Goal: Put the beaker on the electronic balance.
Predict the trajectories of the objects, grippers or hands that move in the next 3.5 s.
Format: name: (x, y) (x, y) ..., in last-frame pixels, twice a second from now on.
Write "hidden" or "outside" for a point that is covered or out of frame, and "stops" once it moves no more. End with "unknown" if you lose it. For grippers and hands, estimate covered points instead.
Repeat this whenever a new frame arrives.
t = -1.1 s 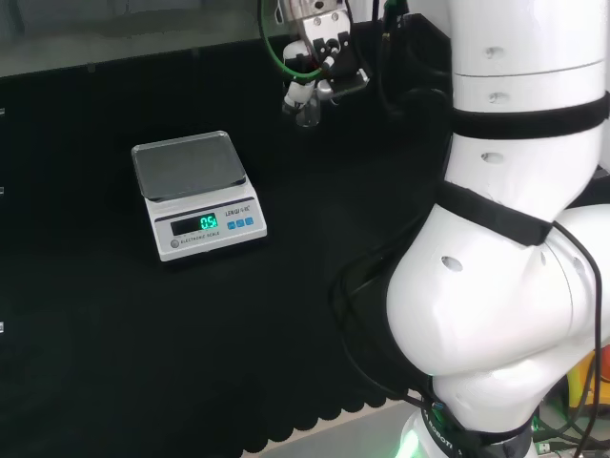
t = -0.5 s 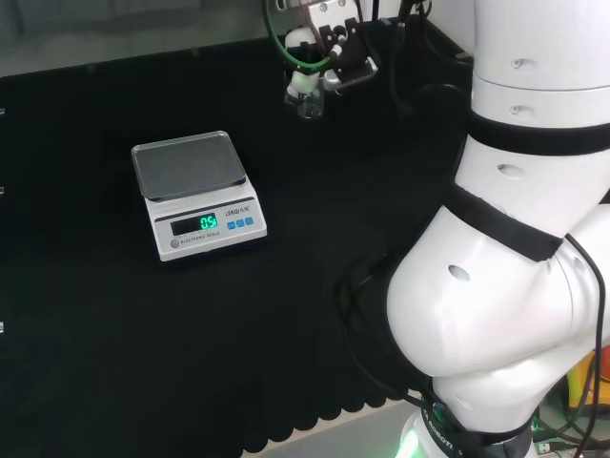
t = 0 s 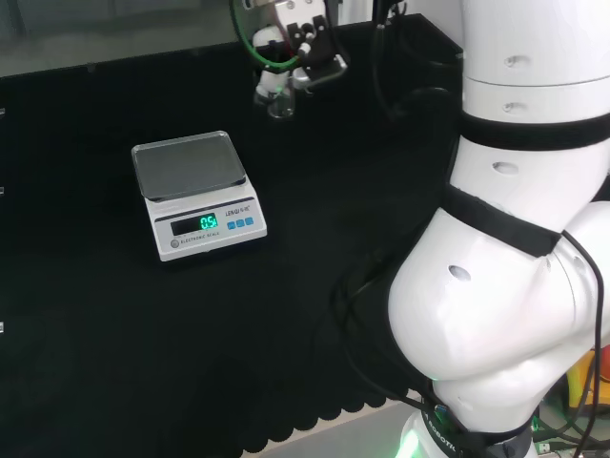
clear glass beaker: (280, 94) (232, 101) (188, 119) (179, 140) (188, 144) (197, 147) stops
robot's hand: (261, 91) (211, 94) (162, 117) (156, 142) (176, 151) (182, 146) (154, 133) unknown

